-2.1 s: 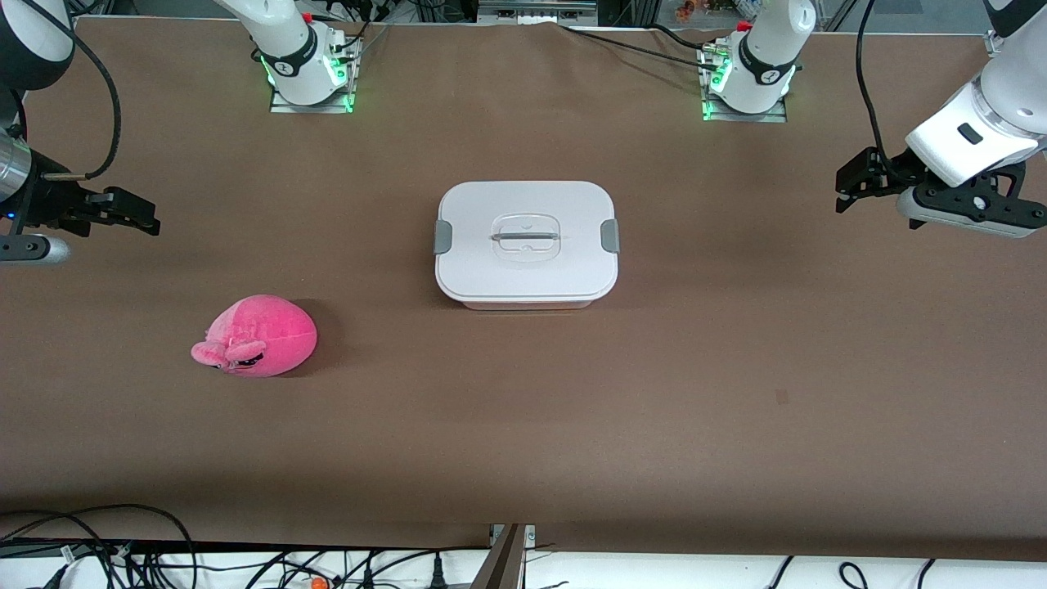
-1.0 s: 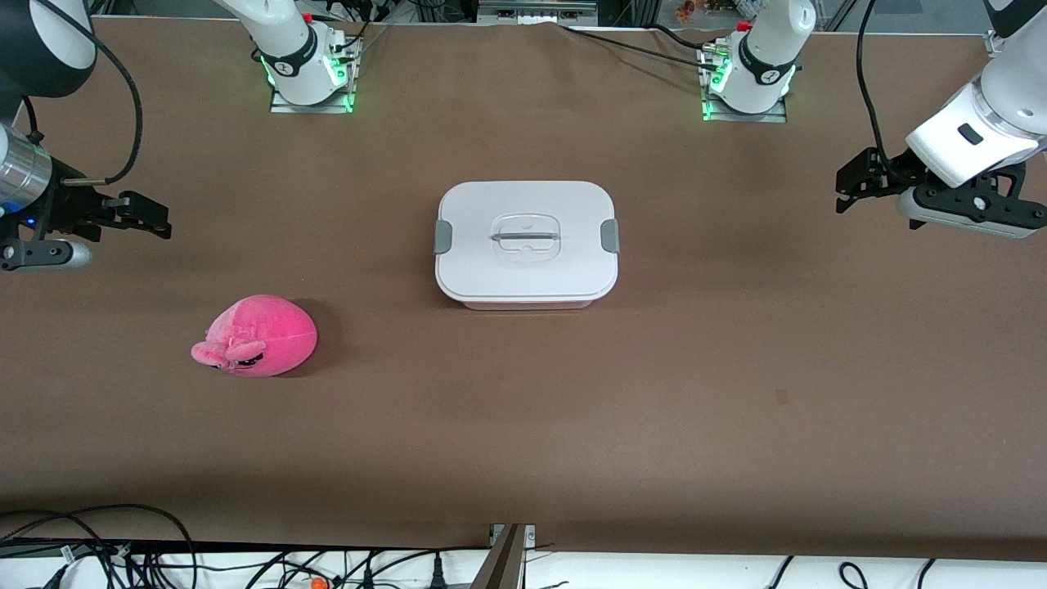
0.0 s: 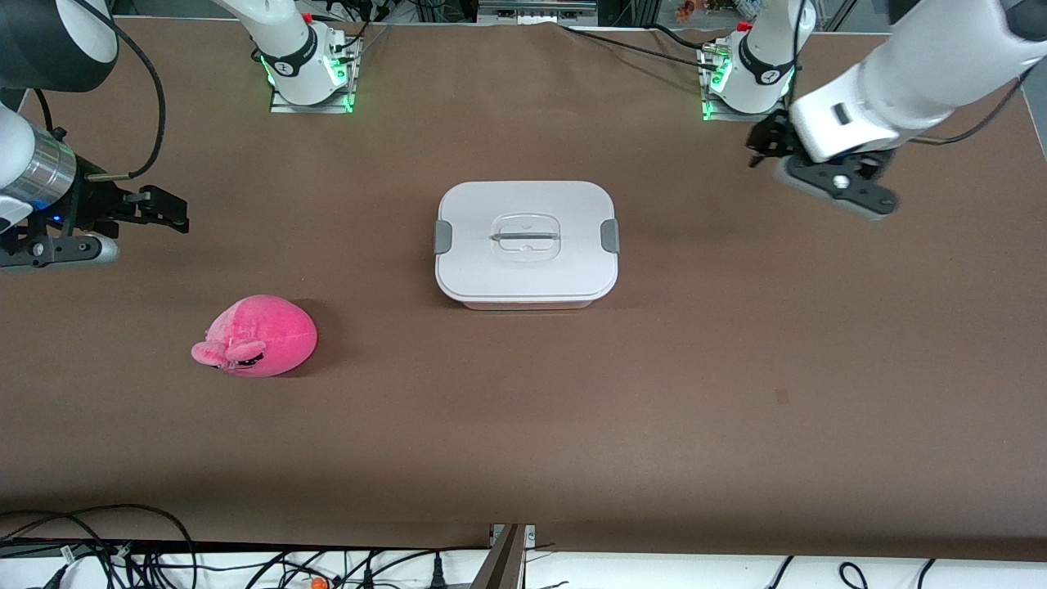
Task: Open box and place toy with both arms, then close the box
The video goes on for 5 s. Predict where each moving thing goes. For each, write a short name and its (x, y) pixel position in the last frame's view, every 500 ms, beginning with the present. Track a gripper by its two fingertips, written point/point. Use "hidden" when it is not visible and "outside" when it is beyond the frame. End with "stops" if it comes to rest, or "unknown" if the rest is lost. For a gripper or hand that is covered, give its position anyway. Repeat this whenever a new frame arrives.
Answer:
white box lid with handle: (527, 240) (527, 240) (527, 240) (527, 240) (525, 239) (527, 241) (535, 239) (582, 229) (673, 227) (758, 232) (799, 237)
robot's left gripper: (755, 163)/(814, 188) (620, 165)/(657, 207) (540, 224)/(553, 273) (515, 212)/(521, 258) (516, 238)/(517, 249) (517, 240)/(518, 245) (524, 230)/(524, 234) (561, 215)/(562, 219) (662, 216)/(663, 220) (778, 228)/(779, 233) (815, 233)/(815, 238)
robot's right gripper: (119, 231)/(183, 227) (106, 236)/(172, 232) (100, 235)/(167, 231) (98, 235)/(166, 230) (98, 235)/(165, 230) (98, 235)/(165, 230) (98, 235)/(165, 230) (98, 234)/(166, 230) (101, 236)/(168, 232) (136, 263)/(198, 259) (174, 295)/(230, 291)

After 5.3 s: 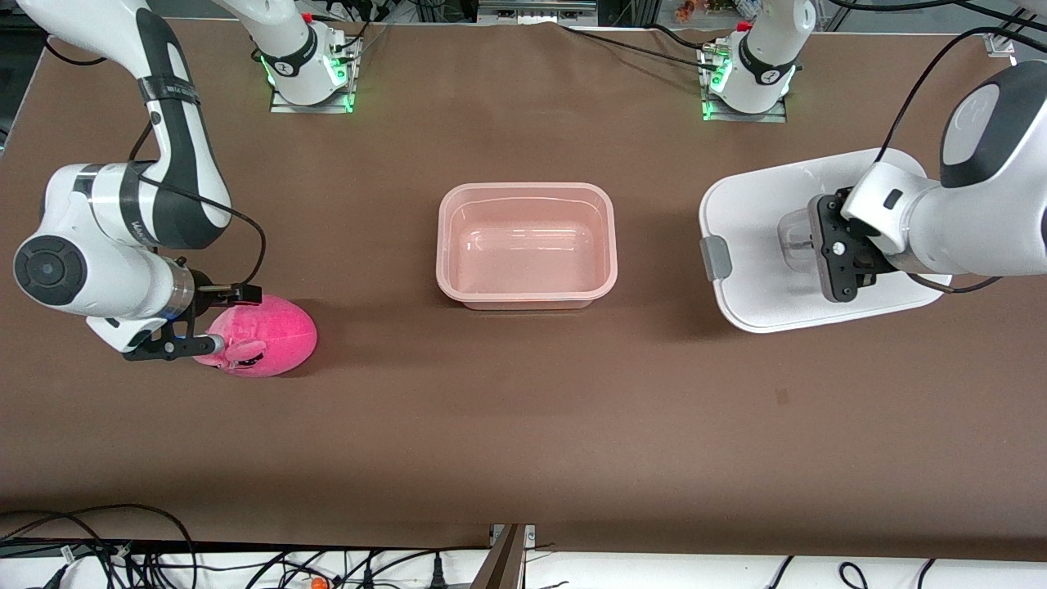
pink plush toy: (257, 335) (257, 335) (257, 335) (254, 337) (283, 315) (348, 281) (433, 251) (478, 234) (488, 239) (504, 252) (516, 255)
robot's right gripper: (202, 303)/(253, 300) (205, 323)/(254, 320) (226, 332)/(246, 331) (232, 334)/(234, 334) (231, 313)/(234, 311) (340, 270)/(343, 267) (437, 233)/(439, 230) (479, 214)/(480, 211) (490, 219)/(491, 216) (508, 264)/(509, 259) (527, 293)/(541, 259)

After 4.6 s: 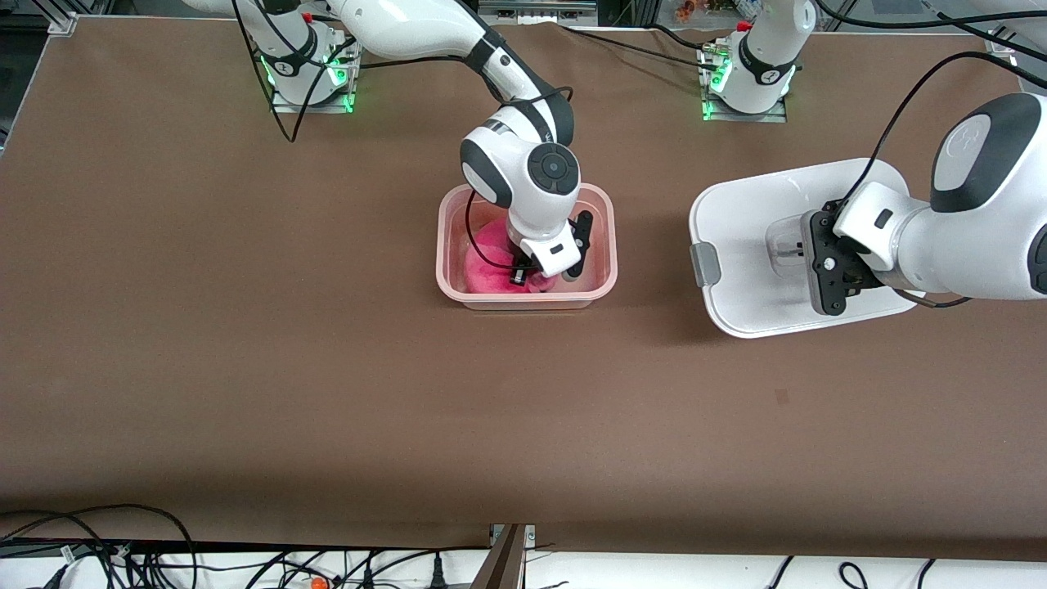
white box lid with handle: (808, 247) (808, 247) (779, 247) (631, 238) (551, 237) (529, 244) stops
robot's left gripper: (805, 247)/(806, 251) (805, 247)/(806, 251) (781, 244)/(781, 248) (618, 231)/(617, 235) (540, 241)/(540, 245) (523, 239)/(523, 243) stops
robot's right gripper: (517, 276)/(521, 263) (521, 292)/(538, 253) (369, 313)/(415, 272) (203, 290)/(266, 262) (107, 235)/(174, 221) (124, 205)/(189, 197) (116, 206)/(183, 198) stops

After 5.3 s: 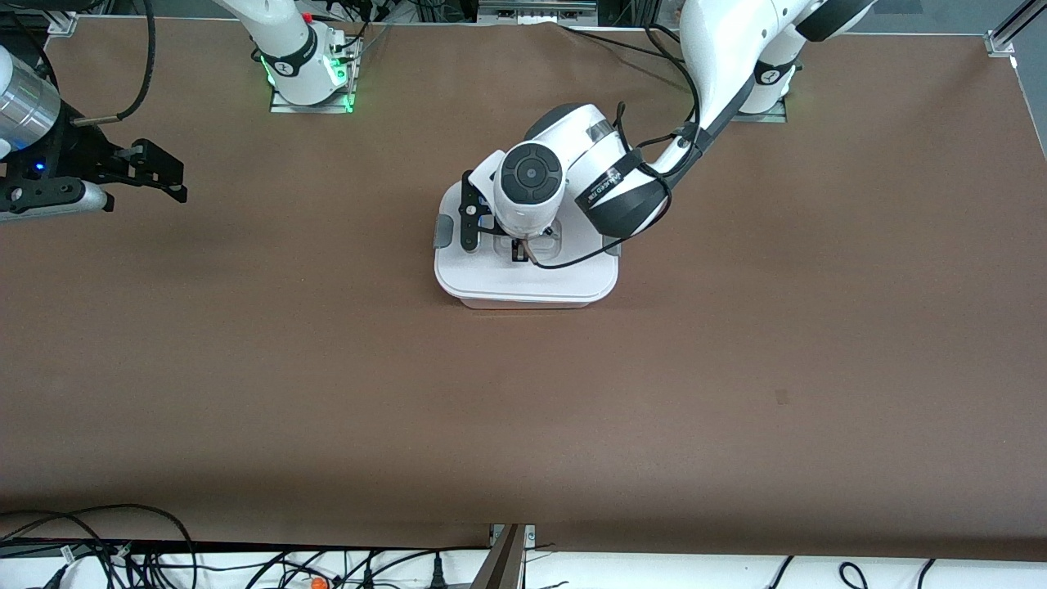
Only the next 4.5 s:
robot's left gripper: (519, 232)/(519, 236) (520, 234)/(520, 237) (518, 233)/(518, 237) (519, 234)/(519, 238) (519, 234)/(519, 238) (526, 217)/(528, 246) (540, 173)/(561, 220) (636, 200)/(680, 242) (749, 244)/(813, 272) (832, 236)/(901, 241)

